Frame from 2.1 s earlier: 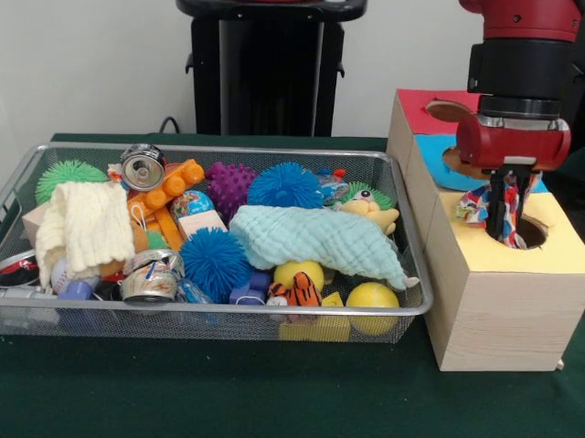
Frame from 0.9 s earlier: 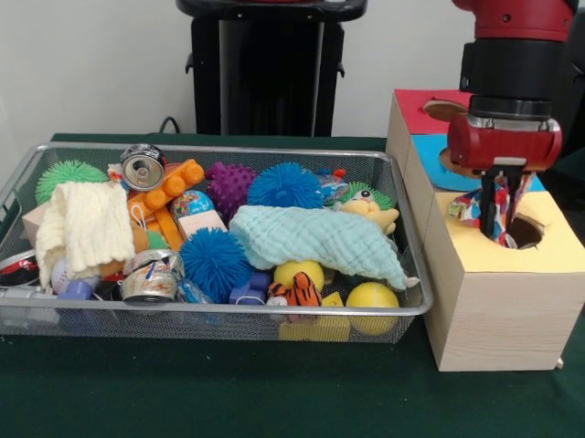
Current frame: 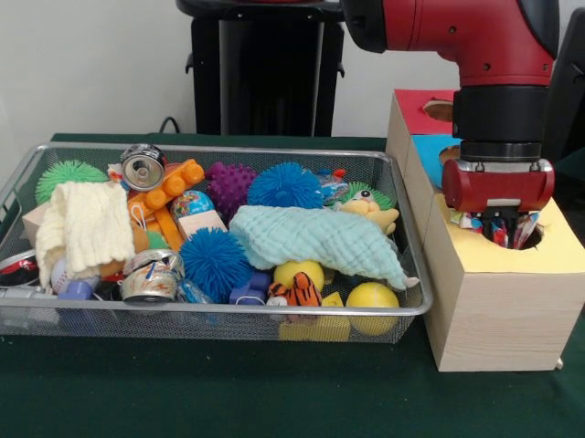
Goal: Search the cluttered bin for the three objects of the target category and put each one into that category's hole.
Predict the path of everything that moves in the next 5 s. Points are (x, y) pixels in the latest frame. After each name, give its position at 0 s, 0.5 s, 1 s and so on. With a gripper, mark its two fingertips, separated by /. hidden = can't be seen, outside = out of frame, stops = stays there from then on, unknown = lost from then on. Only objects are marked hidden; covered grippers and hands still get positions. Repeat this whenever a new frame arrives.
gripper: (490, 273)/(490, 273) (493, 277)/(493, 277) (494, 279)/(493, 279) (515, 278)/(489, 279) (515, 277)/(489, 278) (518, 259)/(492, 260) (517, 230)/(491, 231) (490, 218)/(490, 218) (489, 216)/(489, 216) (483, 217)/(483, 217) (485, 218)/(485, 218)

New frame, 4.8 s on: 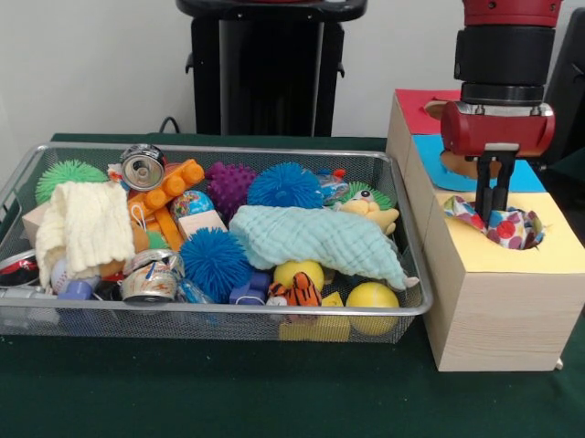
colorful polka-dot cloth: (496, 223) (498, 223) (508, 221) (509, 222) (502, 224) (500, 227) (499, 228) (499, 228) (501, 227) (505, 223) (507, 222)
gripper: (484, 218)/(484, 218) (487, 218)/(487, 218) (497, 220)/(497, 220) (499, 224)/(499, 224) (493, 258)/(493, 258) (497, 275)/(497, 275) (496, 275)/(496, 275) (516, 276)/(491, 275) (515, 273)/(491, 271) (501, 228)/(498, 227) (479, 191)/(479, 191)

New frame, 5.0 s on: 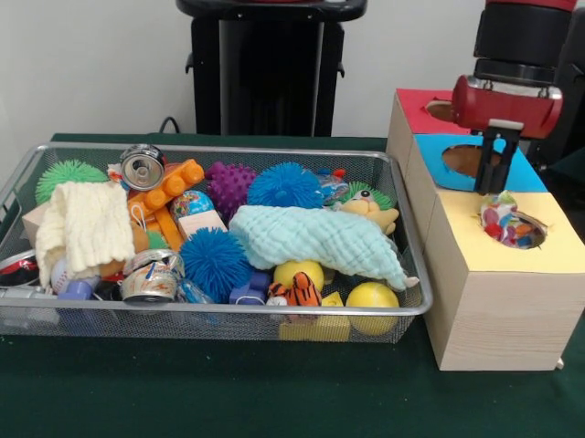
gripper: (487, 195)/(487, 195) (448, 172)/(448, 172) (452, 158)/(417, 153) (404, 133)/(363, 127) (338, 110)/(288, 104) (250, 107)/(195, 102) (207, 130)/(152, 128) (174, 150)/(120, 149) (145, 156)/(91, 155) (136, 160)/(84, 160) (151, 161)/(105, 163)

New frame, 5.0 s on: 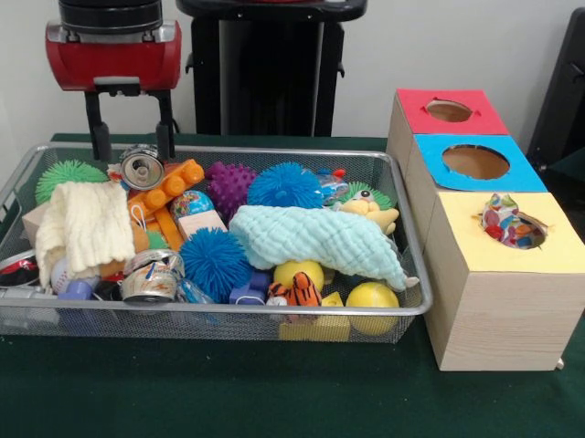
gripper: (151, 161)/(104, 163) (147, 160)/(103, 162) (160, 164)/(116, 167) (171, 159)/(128, 162) (164, 158)/(123, 162) (126, 157)/(85, 160) (83, 153)/(42, 155) (68, 151)/(28, 152) (89, 143)/(52, 145) (119, 148)/(85, 152) (156, 174)/(123, 180)

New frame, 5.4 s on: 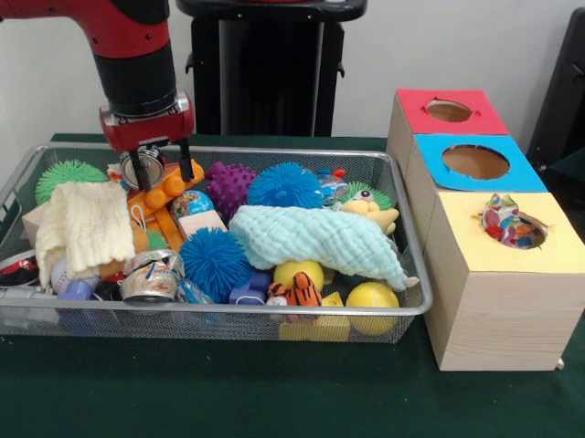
crushed black soda can: (143, 167) (141, 169) (130, 171) (131, 162) (136, 162) (136, 162) (136, 162) (136, 162) (136, 162) (144, 160) (145, 155)
orange toy building block: (165, 189) (163, 190) (150, 191) (146, 190) (153, 192) (153, 192) (153, 192) (153, 192) (153, 192) (160, 194) (167, 194)
gripper: (179, 183)/(148, 191) (175, 189)/(145, 197) (155, 210)/(125, 217) (140, 202)/(110, 209) (99, 175)/(65, 180) (78, 164)/(42, 167) (86, 162)/(52, 165) (115, 153)/(83, 158) (132, 158)/(101, 164) (156, 175)/(126, 183) (179, 181)/(152, 189)

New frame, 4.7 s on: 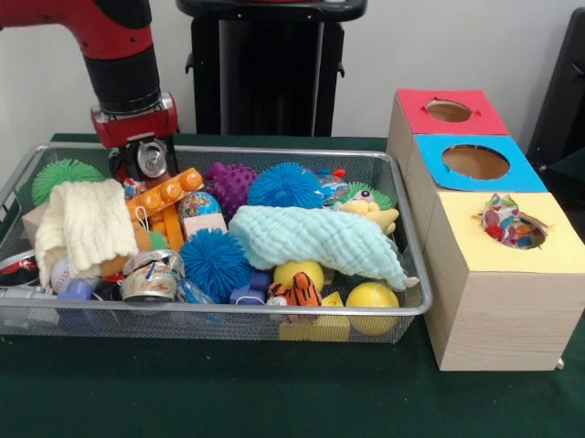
crushed black soda can: (147, 159) (144, 153) (143, 156) (136, 157) stops
gripper: (164, 177)/(135, 185) (180, 181)/(152, 190) (171, 186)/(142, 194) (153, 193)/(123, 201) (144, 197)/(114, 204) (124, 189)/(92, 195) (94, 177)/(59, 181) (93, 175)/(58, 178) (103, 168)/(69, 172) (124, 166)/(92, 171) (147, 178)/(115, 184)

